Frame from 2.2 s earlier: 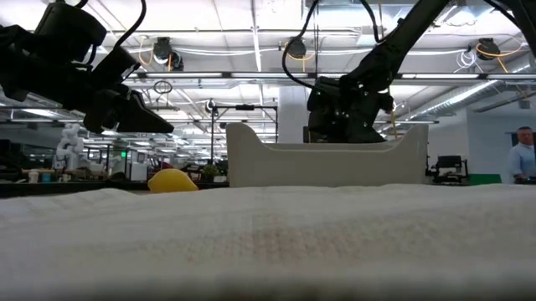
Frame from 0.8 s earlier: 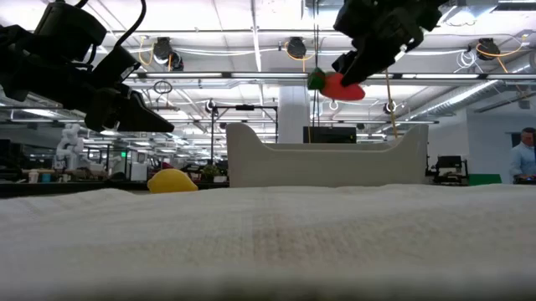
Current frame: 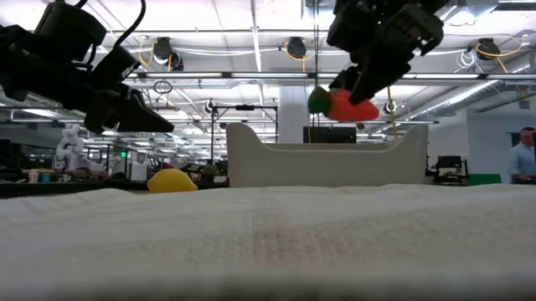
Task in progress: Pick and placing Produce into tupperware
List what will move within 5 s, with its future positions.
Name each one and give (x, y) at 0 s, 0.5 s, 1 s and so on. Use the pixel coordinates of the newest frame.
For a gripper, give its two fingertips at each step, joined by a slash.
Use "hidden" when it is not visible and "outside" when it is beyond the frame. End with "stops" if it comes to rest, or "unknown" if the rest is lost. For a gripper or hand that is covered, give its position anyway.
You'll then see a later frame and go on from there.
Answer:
orange toy carrot: (344, 105) (342, 120) (335, 131) (328, 141) (329, 142) (329, 143) (329, 157) hidden hidden hidden hidden
robot's right gripper: (352, 99)/(341, 107) (348, 104)/(336, 113) (332, 120)/(320, 121) (335, 145)/(323, 142) (336, 143)/(326, 138) (337, 137)/(329, 134) (340, 155)/(333, 152) (338, 169)/(332, 164) (341, 172)/(335, 168) (345, 173)/(338, 170) (345, 174)/(338, 171)

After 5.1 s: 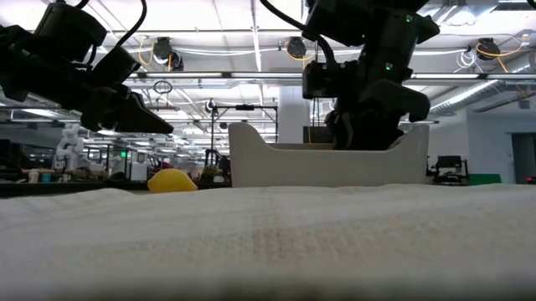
robot's left gripper: (173, 130)/(173, 130) (173, 130)/(173, 130) (173, 130)/(173, 130) (173, 130)/(173, 131) (173, 131)/(173, 131) (172, 132)/(172, 133) (172, 132)/(172, 133) (172, 133)/(172, 133) (172, 133)/(172, 133) (174, 123)/(173, 123) (165, 112)/(164, 113)
robot's right gripper: (346, 174)/(339, 172) (346, 174)/(339, 172) (333, 148)/(328, 147) (316, 110)/(316, 110) (338, 47)/(338, 47) (374, 58)/(374, 58) (385, 71)/(385, 71) (401, 53)/(401, 53) (402, 64)/(402, 64) stops

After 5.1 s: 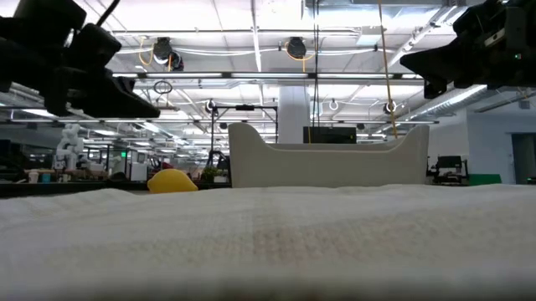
robot's left gripper: (159, 112)/(158, 113) (132, 89)/(130, 89) (136, 92)/(134, 91) (160, 70)/(158, 69) (182, 94)/(181, 94) (204, 79)/(203, 78) (207, 91)/(206, 90) (190, 114)/(189, 112) (185, 114)/(182, 110) (188, 119)/(169, 98) (193, 153)/(167, 137)

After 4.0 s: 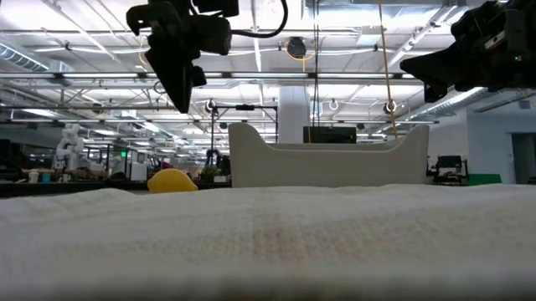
yellow lemon: (173, 184) (173, 184) (173, 184) (173, 184) (173, 184) (176, 184) (178, 184) stops
robot's left gripper: (185, 114)/(182, 110) (188, 119)/(169, 98) (193, 153)/(167, 137) (194, 189)/(165, 183) (184, 204)/(154, 203) (186, 204)/(159, 203) (177, 203)/(163, 203) (184, 169)/(167, 168) (204, 155)/(196, 155) (208, 157)/(205, 159) (195, 174)/(197, 178)

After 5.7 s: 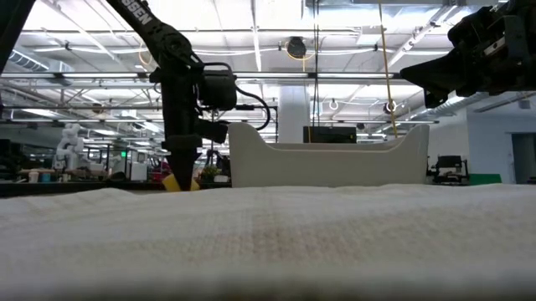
yellow lemon: (180, 185) (176, 183) (176, 178) (191, 155) (214, 120) (241, 100) (274, 72) (289, 113) (295, 112) (294, 115) (291, 138)
robot's left gripper: (187, 193)/(187, 197) (184, 194)/(184, 196) (183, 188)/(182, 191) (198, 167)/(196, 168) (228, 129)/(225, 127) (255, 109)/(253, 102) (291, 79)/(291, 69) (306, 125)/(310, 123) (310, 113)/(315, 115) (310, 116)/(318, 114) (307, 143)/(313, 143)

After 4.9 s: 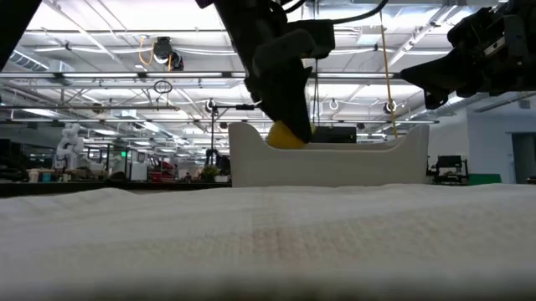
yellow lemon: (290, 136) (295, 147) hidden hidden hidden hidden hidden hidden hidden hidden hidden
white plastic tub: (329, 161) (329, 161) (329, 161) (329, 160) (325, 160) (320, 160) stops
robot's left gripper: (306, 139)/(312, 138) (306, 156)/(312, 158) (297, 174)/(303, 179) (293, 180)/(298, 183) (294, 189)/(299, 193) (299, 188)/(303, 193) (297, 181)/(300, 187) (296, 117)/(296, 117) (254, 104)/(254, 104) (254, 62)/(254, 62) (213, 134)/(213, 134)
robot's right gripper: (402, 81)/(402, 81) (403, 83)/(403, 83) (403, 83)/(403, 83) (403, 83)/(403, 83) (403, 83)/(403, 83) (403, 83)/(403, 83) (403, 83)/(403, 83) (403, 86)/(403, 86) (403, 86)/(403, 86) (403, 85)/(403, 85) (404, 93)/(404, 93)

